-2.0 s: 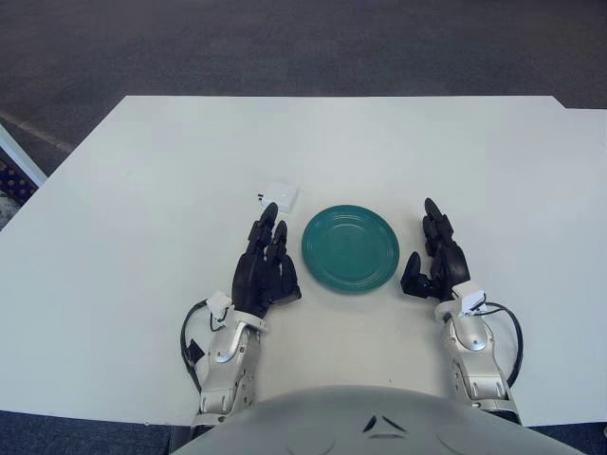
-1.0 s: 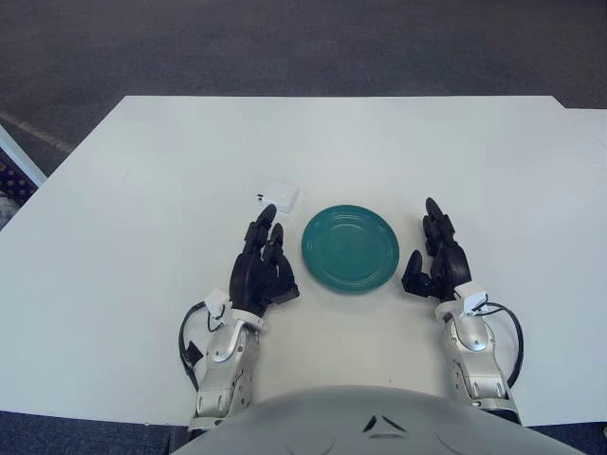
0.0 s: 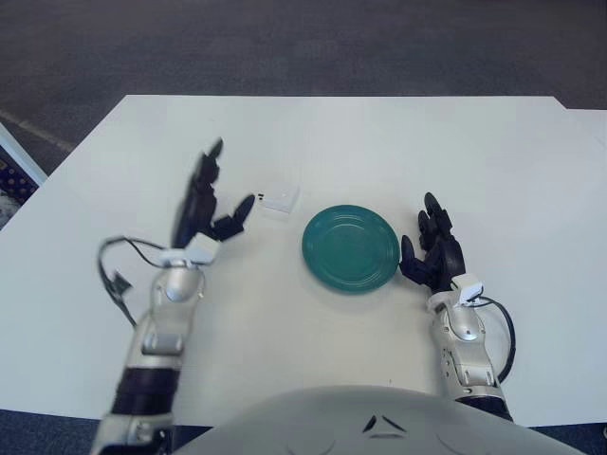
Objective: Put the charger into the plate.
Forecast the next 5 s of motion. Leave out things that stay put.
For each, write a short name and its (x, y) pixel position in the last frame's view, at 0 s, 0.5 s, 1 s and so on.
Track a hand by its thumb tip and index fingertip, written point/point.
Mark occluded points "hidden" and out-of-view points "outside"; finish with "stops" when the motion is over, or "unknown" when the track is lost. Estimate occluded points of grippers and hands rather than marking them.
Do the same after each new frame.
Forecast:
left robot hand: (252, 196)/(221, 140) (237, 151)/(214, 64) (234, 147)/(238, 62) (236, 168)/(264, 102) (244, 174)/(271, 119) (263, 182)/(285, 134) (272, 186)/(293, 138) (280, 190)/(299, 145) (279, 198)/(297, 155) (275, 211)/(294, 170) (271, 216)/(290, 176)
right robot hand: (405, 236)/(428, 193) (407, 229)/(418, 186) (413, 223)/(417, 181) (413, 221)/(415, 180) (413, 221)/(415, 180) (413, 221)/(415, 180) (413, 221)/(415, 180) (413, 221)/(416, 180) (414, 222)/(418, 181) stops

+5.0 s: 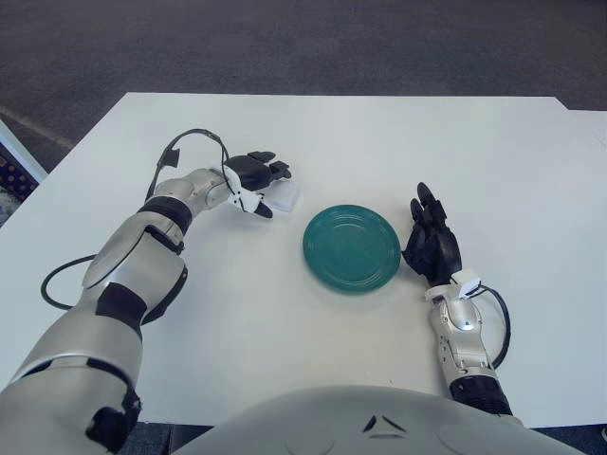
white charger: (279, 197) (279, 197) (279, 197) (279, 198) (281, 198) (284, 198) (288, 197) (296, 186) (306, 168) (319, 180) (337, 222)
left robot hand: (271, 216)/(290, 176) (269, 220)/(286, 180) (272, 219)/(285, 182) (277, 216)/(286, 182) (281, 213)/(287, 182) (284, 213)/(289, 182) (287, 213)/(292, 182) (295, 204)/(301, 171) (306, 188)/(314, 152) (316, 201)/(328, 164) (329, 241)/(349, 205)

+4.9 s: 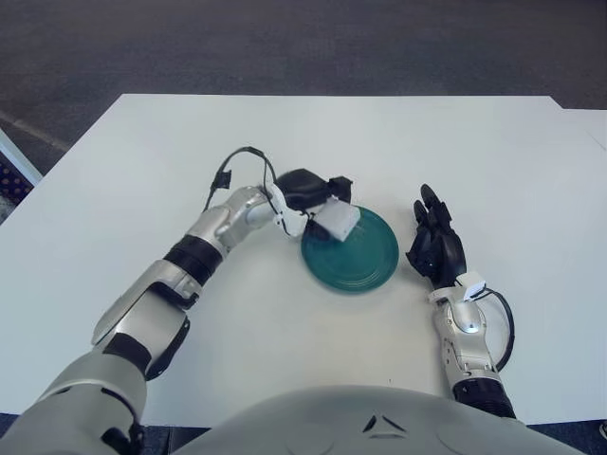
white charger: (336, 218) (343, 238) (345, 251) (347, 252) (349, 249) (352, 240) (353, 236) stops
green plate: (350, 248) (350, 248) (351, 247) (350, 247) (348, 244) (343, 237) stops
left robot hand: (328, 237)/(347, 201) (332, 257)/(358, 221) (332, 268)/(362, 236) (333, 269)/(363, 236) (336, 267)/(365, 233) (342, 255)/(371, 221) (342, 251)/(374, 211) (338, 246)/(376, 199) (329, 218)/(363, 165) (307, 114)/(321, 45) (272, 104)/(281, 58)

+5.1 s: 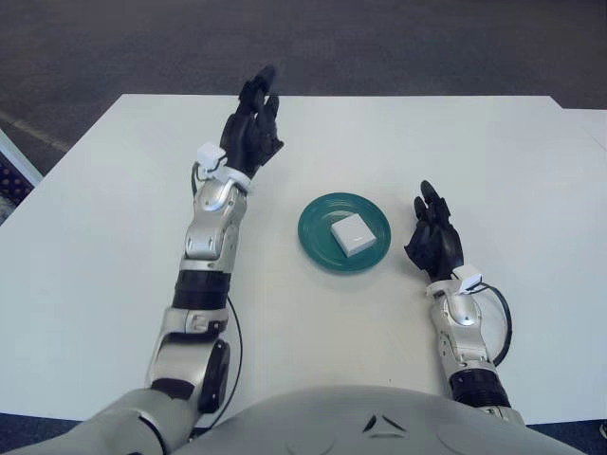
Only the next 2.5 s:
left robot hand: (265, 107)/(273, 67) (250, 178)/(249, 140) (250, 193)/(248, 157) (249, 207)/(247, 174) (247, 215)/(245, 182) (244, 219)/(243, 183)

